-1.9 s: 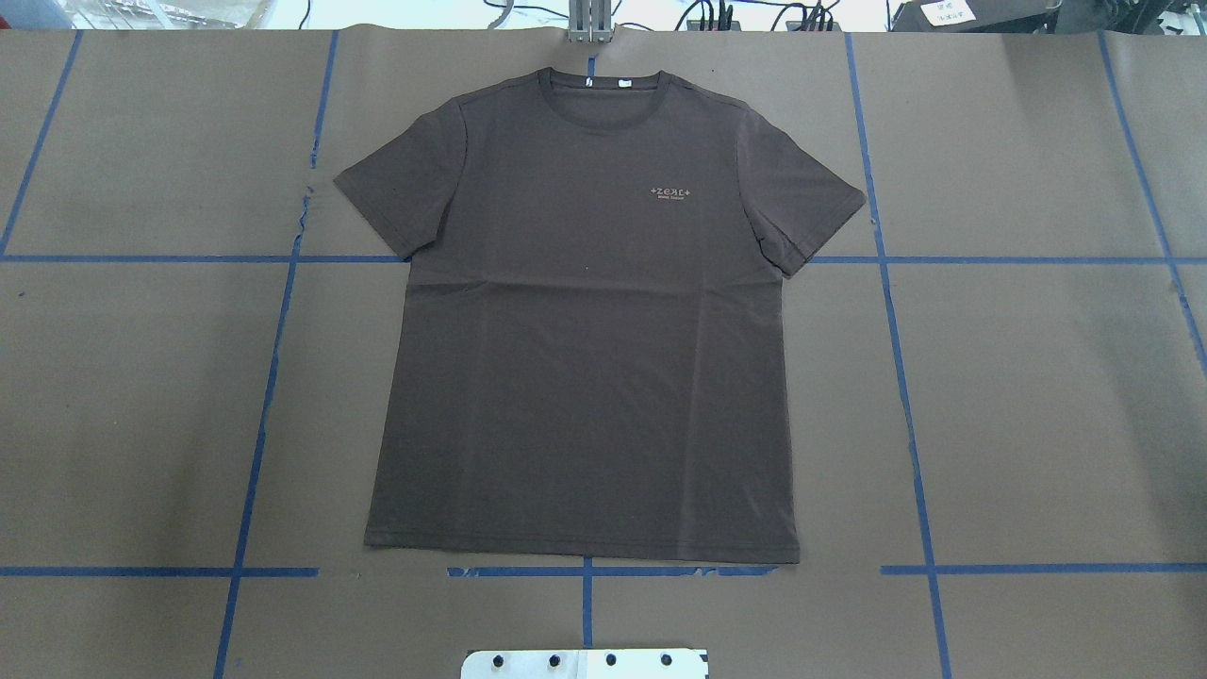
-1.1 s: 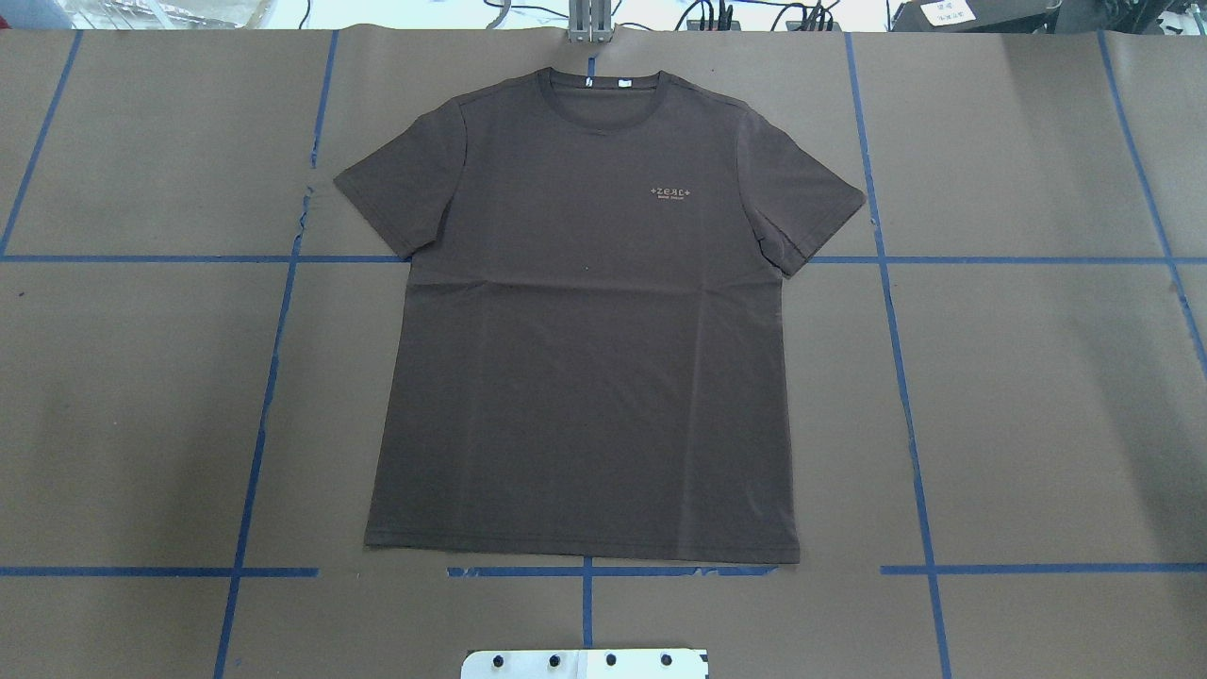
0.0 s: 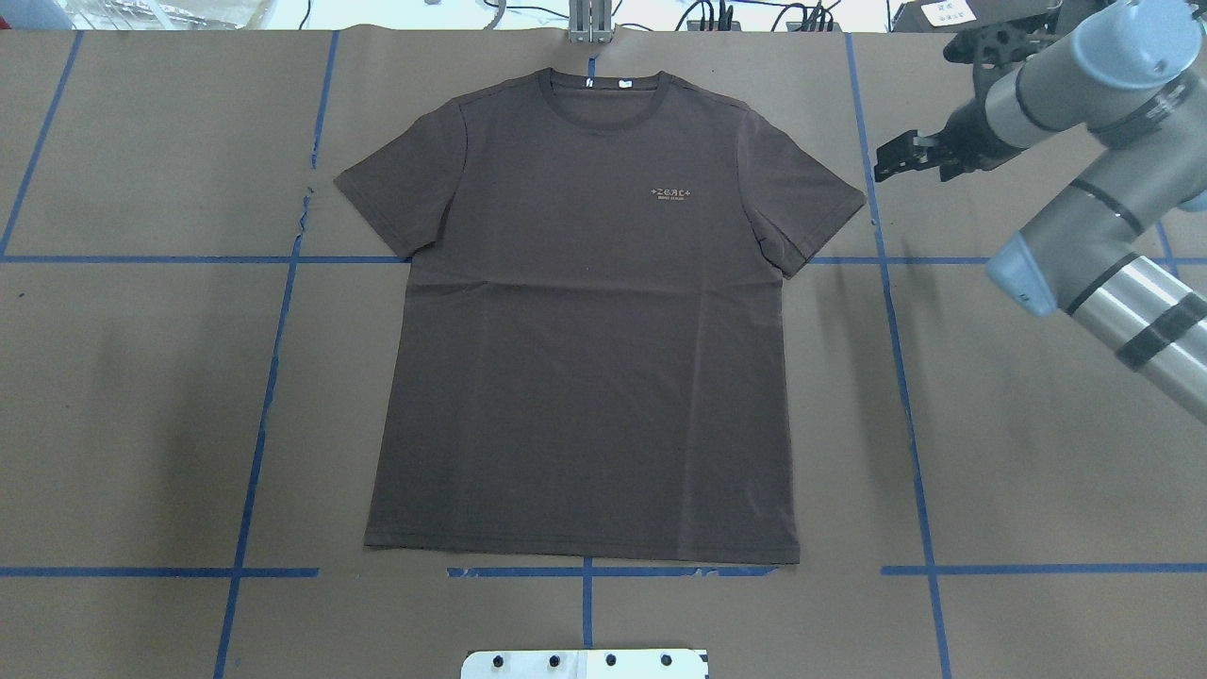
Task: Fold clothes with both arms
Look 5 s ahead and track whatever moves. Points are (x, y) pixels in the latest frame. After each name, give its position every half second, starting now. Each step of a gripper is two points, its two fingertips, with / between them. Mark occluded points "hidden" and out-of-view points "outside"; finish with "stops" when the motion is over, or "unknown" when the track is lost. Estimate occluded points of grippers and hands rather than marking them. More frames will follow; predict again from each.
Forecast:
robot's right gripper: (881, 174)/(941, 173) (829, 186)/(887, 191) (832, 183)/(889, 185) (835, 188)/(867, 188) (831, 189)/(874, 188) (822, 191)/(882, 189) (820, 200)/(876, 198) (834, 202)/(860, 201) (840, 193)/(841, 193) (819, 177)/(821, 177) (719, 154)/(720, 154)

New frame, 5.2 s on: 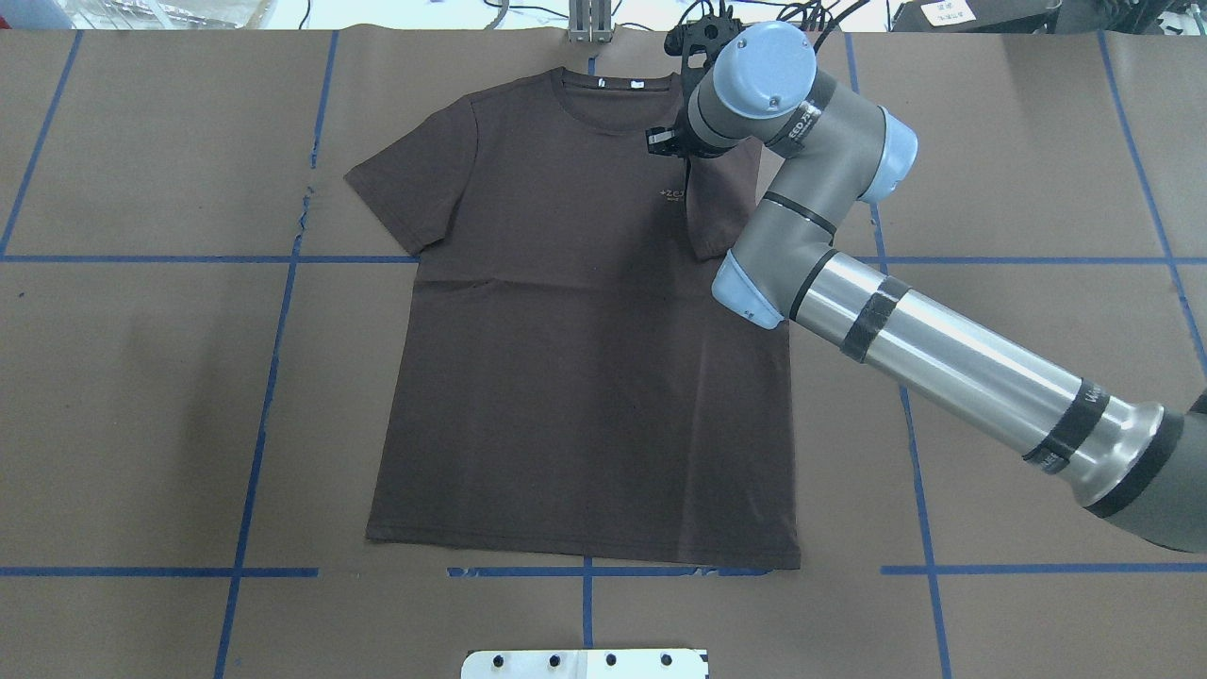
robot's left gripper: outside outside (1, 89)/(65, 101) (214, 126)/(278, 130) (307, 158)/(369, 156) (313, 166)/(374, 163) (323, 179)/(382, 175) (331, 181)/(381, 177) (345, 180)/(378, 177) (369, 172)/(370, 172) (441, 125)/(442, 125)
robot's right gripper: (684, 151)/(685, 151) (652, 154)/(689, 149) (704, 162)/(771, 161) (749, 144)/(818, 145) (763, 167)/(831, 164) (778, 156)/(845, 151) (786, 146)/(852, 143) (788, 143)/(855, 141) (791, 140)/(858, 138) (796, 137)/(863, 134) (812, 141)/(880, 140)

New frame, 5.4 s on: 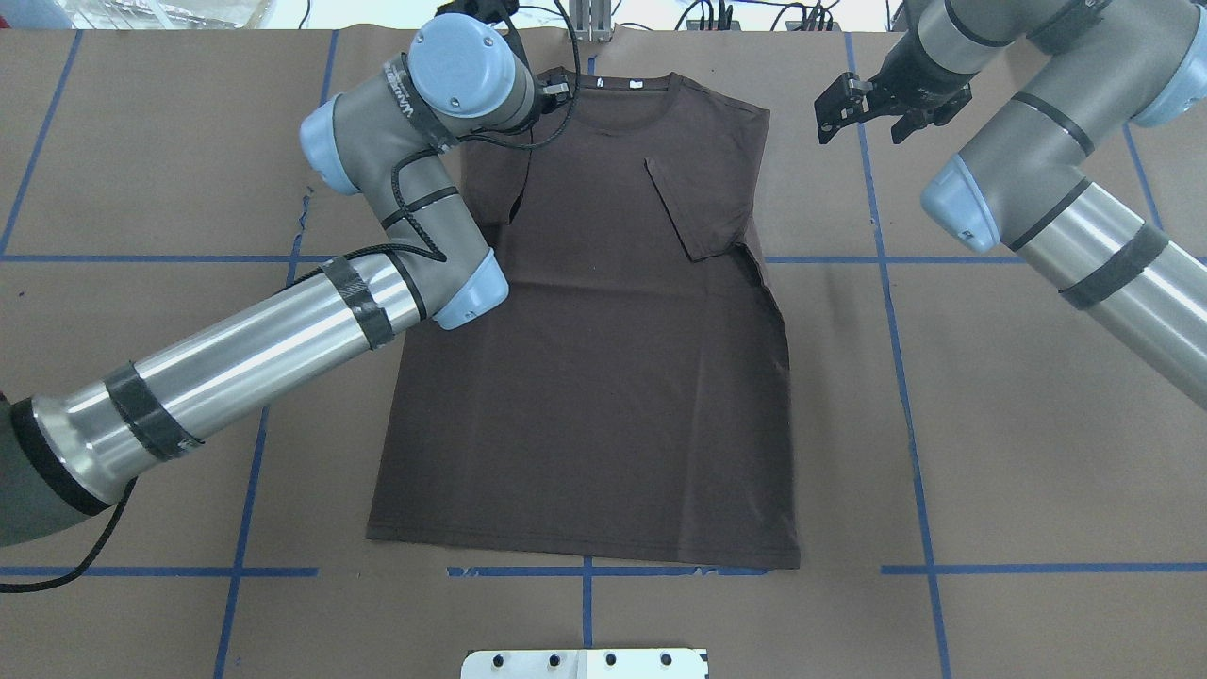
robot's left gripper: (532, 117)/(534, 116) (547, 155)/(586, 143) (508, 172)/(574, 160) (410, 191)/(482, 188) (380, 201)/(454, 200) (382, 199)/(458, 198) (383, 199)/(458, 198) (384, 198)/(459, 197) (382, 199)/(458, 198) (383, 230)/(457, 217) (395, 410)/(463, 379)
robot's right gripper: (824, 140)/(892, 139) (832, 145)/(900, 144) (843, 203)/(912, 206) (790, 370)/(862, 380) (739, 511)/(813, 512) (744, 535)/(815, 535) (757, 546)/(825, 546) (767, 555)/(817, 555) (786, 556)/(788, 556) (787, 552)/(789, 552) (782, 529)/(784, 529)

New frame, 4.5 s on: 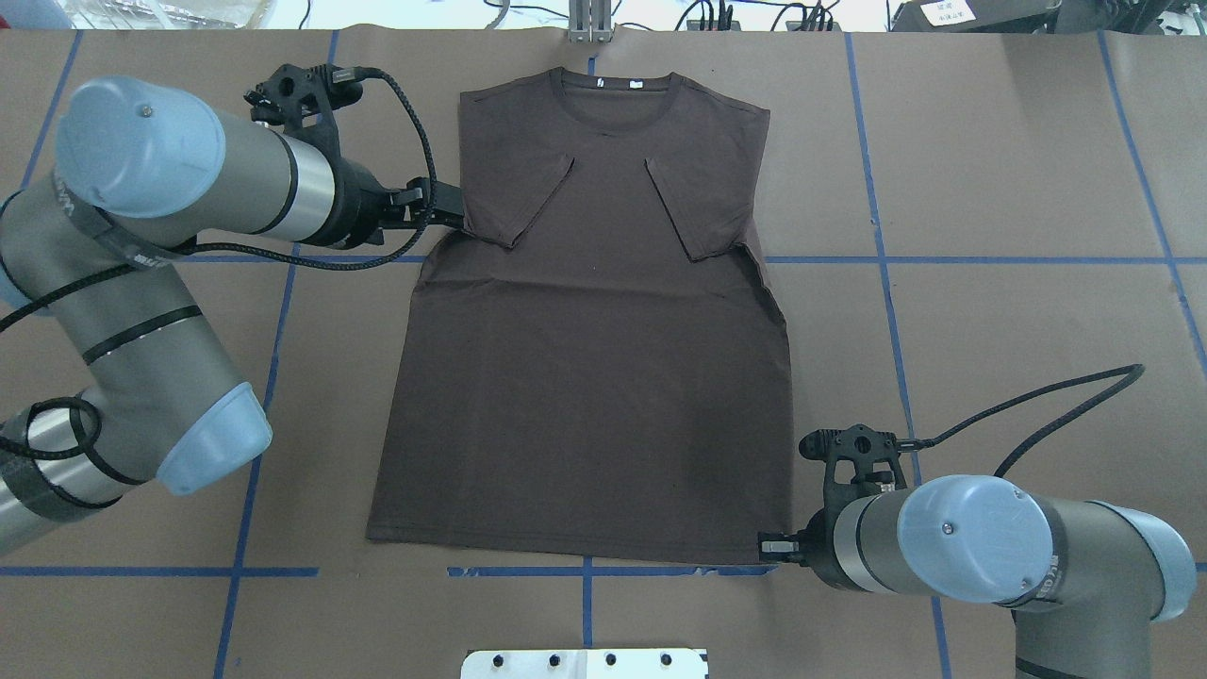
dark brown T-shirt: (596, 334) (596, 334) (596, 334) (596, 334) (596, 334) (596, 334) (596, 334) (597, 334) (596, 340) (590, 376) (581, 429)
robot's left gripper: (384, 237)/(458, 222) (394, 423)/(461, 392) (358, 523)/(425, 489) (356, 551)/(419, 518) (355, 548)/(415, 518) (359, 546)/(412, 520) (382, 536)/(396, 529) (392, 534)/(395, 533) (408, 541)/(409, 541) (388, 634)/(390, 634) outside
robot's right gripper: (787, 551)/(789, 551) (781, 526)/(783, 527) (765, 508)/(767, 508) (758, 505)/(761, 505) (759, 504)/(761, 504) (759, 504)/(762, 504) (760, 502)/(762, 502) (762, 501)/(764, 501) (766, 504)/(768, 504) (792, 569)/(794, 569) (817, 623)/(820, 623)

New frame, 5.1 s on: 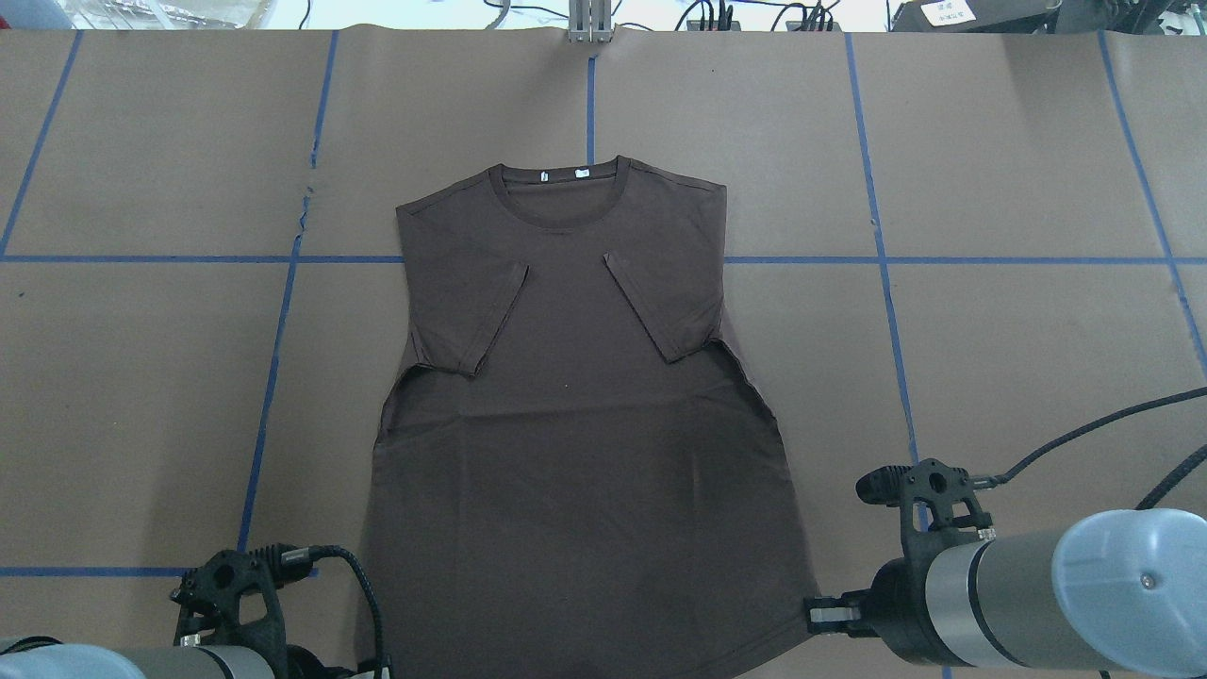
dark brown T-shirt: (579, 438) (575, 396) (574, 330) (572, 303) (573, 295) (571, 286) stops
robot's left gripper: outside (353, 542)/(356, 541) (356, 363)/(357, 363) (336, 278)/(339, 278) (352, 248)/(354, 248) (390, 195)/(392, 195) (387, 168)/(389, 168) (389, 165)/(391, 165) (396, 160)/(401, 160) (374, 157)/(427, 156) (372, 171)/(435, 167)
robot's right gripper: (816, 616)/(818, 616) (806, 499)/(808, 499) (796, 346)/(799, 345) (796, 239)/(798, 239) (768, 183)/(769, 183) (742, 163)/(743, 162) (744, 150)/(745, 149) (740, 141)/(742, 141) (741, 146)/(744, 146) (713, 172)/(759, 174) (733, 296)/(798, 304)

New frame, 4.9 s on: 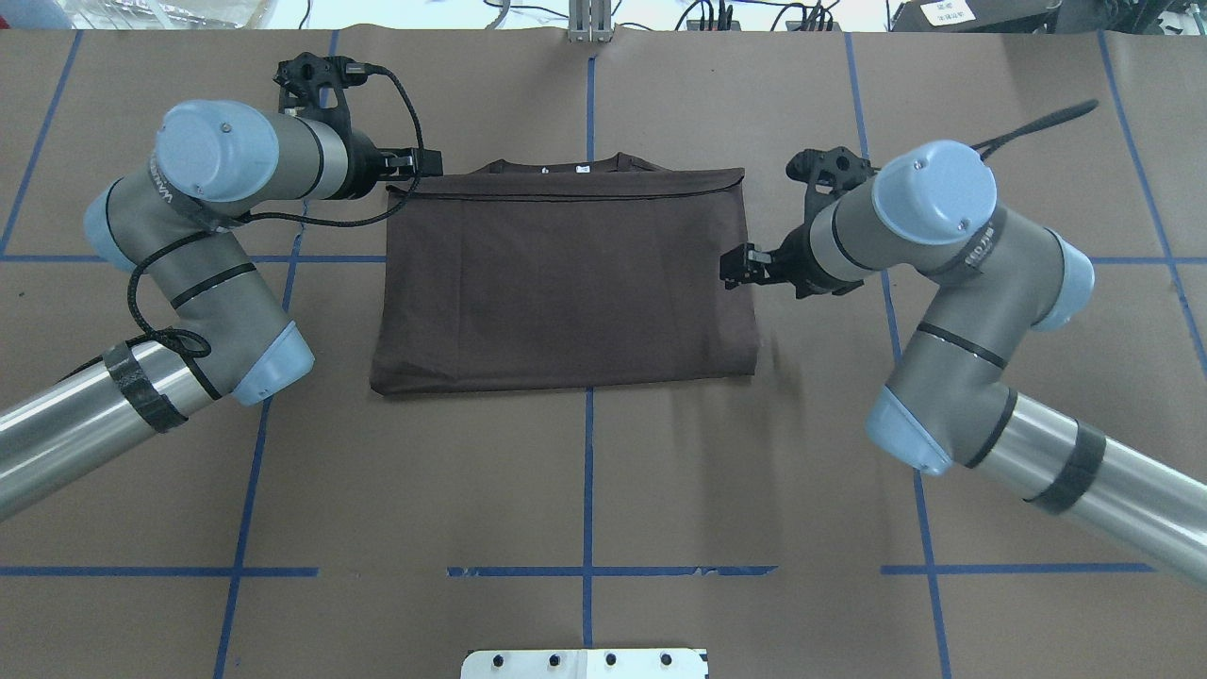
dark brown T-shirt: (566, 279) (566, 279) (566, 279) (566, 279) (564, 281) (615, 329) (698, 456) (705, 472) (709, 483) stops
robot's left gripper: (372, 170)/(435, 167) (372, 173)/(435, 169) (368, 176)/(431, 171) (363, 180)/(426, 176) (363, 180)/(426, 176) (368, 179)/(431, 174) (369, 180)/(431, 176) (375, 186)/(437, 181) (409, 255)/(468, 229) (455, 375)/(510, 333) (456, 440)/(511, 395)
robot's right gripper: (729, 281)/(794, 290) (731, 348)/(791, 357) (718, 331)/(775, 339) (725, 335)/(756, 339) (742, 339)/(742, 339) (790, 433)/(790, 433) (838, 626)/(839, 626) (819, 653)/(852, 651) (781, 446)/(854, 460) (781, 349)/(851, 369) (770, 337)/(840, 357)

